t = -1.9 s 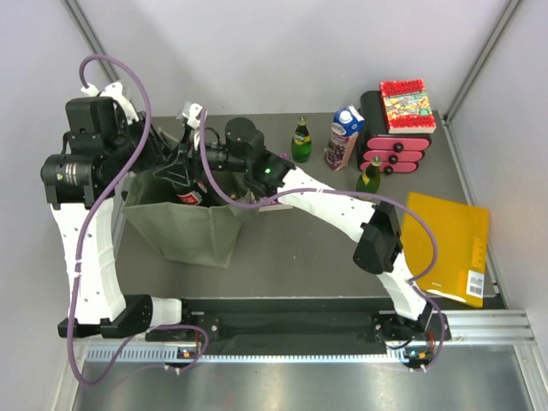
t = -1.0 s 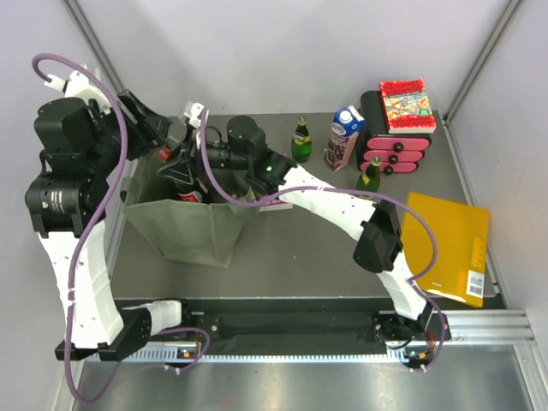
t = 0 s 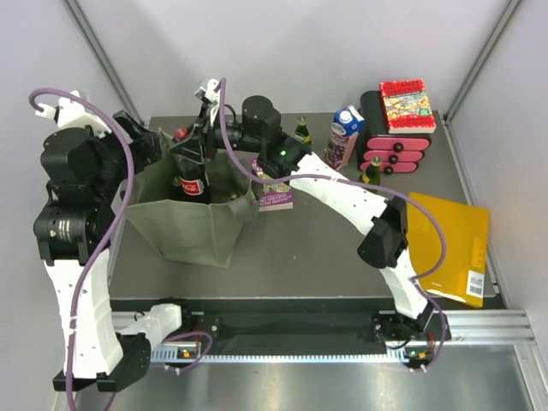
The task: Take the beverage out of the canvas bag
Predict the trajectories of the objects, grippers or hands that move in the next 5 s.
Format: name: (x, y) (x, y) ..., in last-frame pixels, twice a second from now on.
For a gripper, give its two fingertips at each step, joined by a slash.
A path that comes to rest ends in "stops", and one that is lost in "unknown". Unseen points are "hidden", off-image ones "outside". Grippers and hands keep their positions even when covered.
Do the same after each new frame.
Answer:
cola bottle with red cap: (192, 175) (194, 167) (198, 155) (215, 137) (245, 124) (294, 133) (329, 168) (324, 162) (321, 155) stops
robot's left gripper: (128, 148)/(156, 134) (129, 153)/(157, 140) (136, 158)/(163, 145) (148, 160)/(173, 148) (163, 165)/(186, 154) (169, 173)/(192, 162) (172, 175)/(194, 164) stops
robot's right gripper: (169, 148)/(172, 139) (170, 134)/(173, 126) (172, 118)/(175, 108) (190, 96)/(194, 86) (215, 79)/(220, 68) (280, 95)/(287, 87) (323, 125)/(330, 120) (318, 115)/(325, 111) (315, 115)/(322, 112) (316, 117)/(336, 105) (304, 130)/(326, 100)

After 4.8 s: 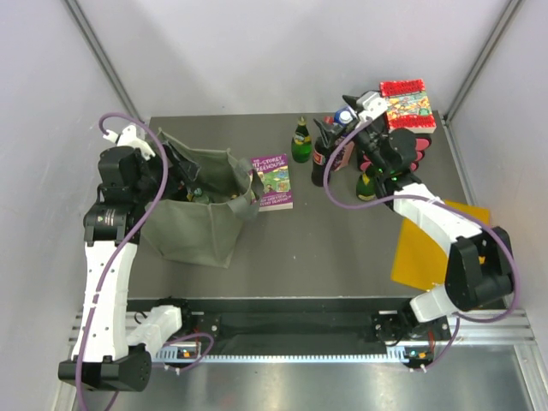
robot's left gripper: (175, 177)/(197, 166) (173, 174)/(196, 165) (164, 174)/(189, 167) (165, 172)/(190, 166) (175, 180)/(199, 175) (175, 195)/(199, 188) (185, 201)/(207, 193) (187, 198)/(207, 190) (193, 191)/(213, 185) stops
robot's right gripper: (315, 117)/(342, 96) (276, 184)/(273, 143) (234, 234)/(218, 201) (218, 227)/(210, 208) (212, 239)/(211, 237) (213, 253)/(212, 252) (214, 261)/(213, 259) (214, 261)/(213, 259) (217, 260)/(214, 255) (221, 258)/(216, 249) (223, 256)/(217, 246)

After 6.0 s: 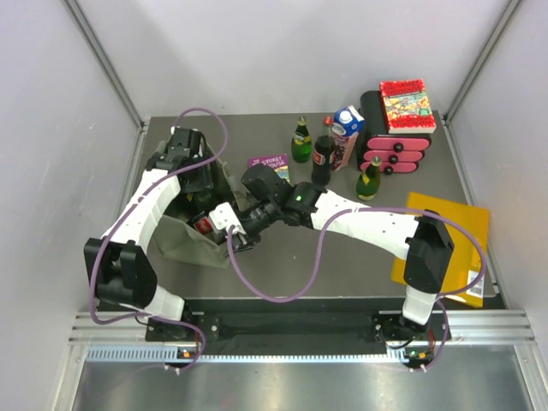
clear glass bottle: (201, 203) (201, 203) (198, 198) (193, 187) (191, 182) (190, 177) (190, 176) (190, 175) (190, 175) (197, 157) (223, 134)
robot's left gripper: (191, 191)/(206, 188) (195, 192)/(204, 191) (191, 187)/(200, 186) (181, 178)/(191, 177) (178, 172)/(189, 171) (177, 164)/(188, 163) (178, 164)/(188, 163) (179, 164)/(189, 163) (176, 160)/(187, 159) (149, 125)/(176, 120) (141, 132)/(170, 125)
robot's right gripper: (224, 255)/(219, 244) (225, 254)/(219, 244) (228, 252)/(218, 231) (219, 219)/(213, 194) (199, 190)/(200, 165) (196, 186)/(203, 155) (193, 183)/(198, 149) (188, 195)/(192, 162) (184, 190)/(186, 165) (185, 180)/(188, 158) (199, 141)/(206, 119)

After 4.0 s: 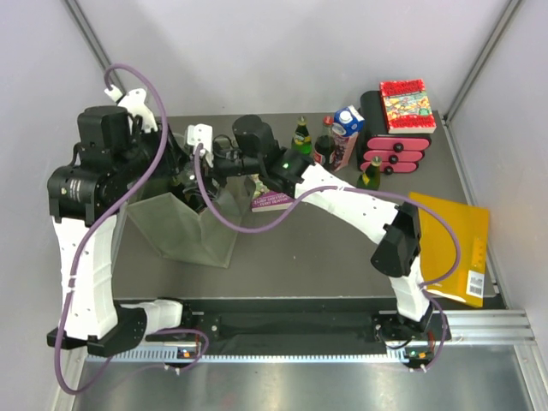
clear glass bottle: (190, 175) (197, 156) (228, 132) (311, 120) (401, 141) (443, 163) (449, 168) stops
robot's left gripper: (175, 159)/(188, 157) (146, 124)/(173, 119) (143, 134)/(172, 126) (165, 144)/(191, 137) (170, 140)/(196, 133) (176, 143)/(202, 137) (181, 148)/(205, 141) (178, 148)/(202, 140) (177, 148)/(201, 140) (178, 153)/(202, 144) (174, 154)/(199, 145)
robot's right gripper: (184, 190)/(186, 165) (185, 179)/(189, 156) (204, 138)/(210, 115) (295, 124)/(308, 105) (402, 134)/(426, 127) (432, 167)/(455, 167) (438, 169)/(459, 169) (437, 162)/(457, 162) (436, 162)/(456, 162) (435, 158)/(461, 156) (436, 147)/(468, 140)

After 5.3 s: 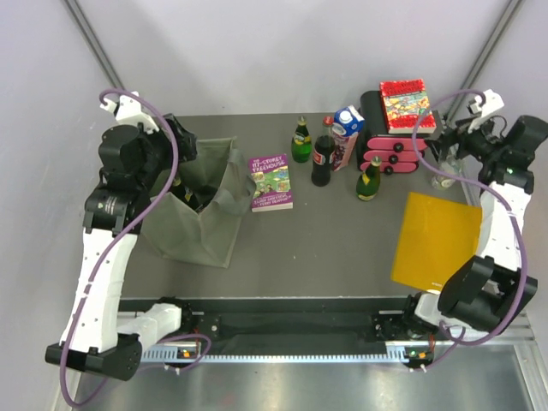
green glass bottle: (188, 197) (188, 197) (188, 197) hidden (188, 197) (188, 197) (188, 197) (188, 197) (188, 197) (188, 195) (191, 185)
robot's left gripper: (168, 143)/(194, 136) (168, 158)/(195, 153) (153, 165)/(182, 159) (153, 167)/(181, 161) (166, 167)/(194, 161) (175, 183)/(201, 177) (168, 195)/(193, 187) (168, 190)/(189, 183) (173, 185)/(181, 183) (173, 183)/(181, 181) (168, 163)/(177, 160)
robot's right gripper: (424, 139)/(454, 123) (308, 187)/(312, 150) (218, 226)/(209, 187) (197, 234)/(191, 199) (207, 248)/(202, 226) (210, 254)/(208, 249) (208, 255)/(206, 250) (207, 255)/(205, 250) (206, 254)/(204, 249) (204, 252)/(197, 228) (204, 205)/(205, 178)

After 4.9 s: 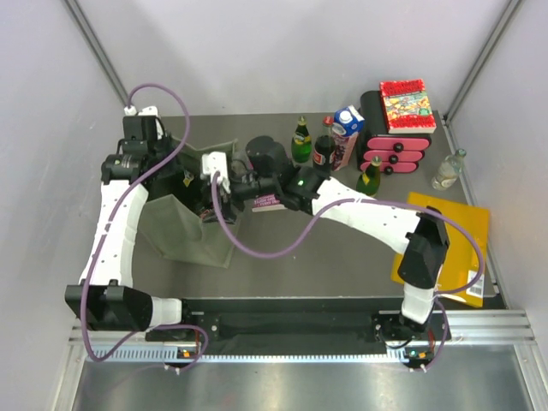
green glass bottle: (190, 187) (194, 180) (197, 182) (197, 183) (197, 185) (198, 186) (201, 170) (218, 135) (273, 155) (321, 186) (341, 194)
robot's left gripper: (169, 168)/(178, 165) (170, 156)/(179, 153) (175, 161)/(184, 158) (179, 162)/(187, 159) (180, 163)/(189, 159) (165, 140)/(183, 132) (143, 146)/(164, 136) (146, 160)/(167, 149) (164, 162)/(183, 151) stops
robot's right gripper: (204, 219)/(202, 191) (194, 178)/(198, 154) (190, 186)/(195, 164) (182, 183)/(189, 163) (180, 176)/(184, 164) (183, 183)/(186, 172) (184, 166)/(188, 157) (201, 118)/(205, 108) (258, 118)/(263, 105) (317, 186)/(324, 179) (333, 184)/(341, 178)

